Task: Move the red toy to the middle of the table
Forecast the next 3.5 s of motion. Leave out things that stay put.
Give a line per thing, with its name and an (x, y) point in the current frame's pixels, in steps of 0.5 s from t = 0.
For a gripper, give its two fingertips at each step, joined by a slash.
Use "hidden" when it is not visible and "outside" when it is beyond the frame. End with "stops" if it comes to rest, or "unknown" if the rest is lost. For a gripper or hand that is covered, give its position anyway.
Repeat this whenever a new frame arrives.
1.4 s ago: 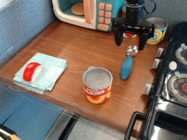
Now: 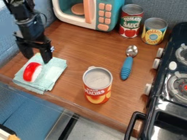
red and white toy sushi: (32, 72) (34, 75) (34, 76) (34, 76) (34, 76) (38, 73) (57, 57) (85, 56)
black robot gripper: (29, 58)/(47, 63) (33, 63)/(51, 69) (34, 65)/(51, 72) (31, 66)/(47, 72) (30, 70)/(44, 76) (33, 70)/(45, 75) (52, 55)/(65, 60) (78, 53)/(92, 58)

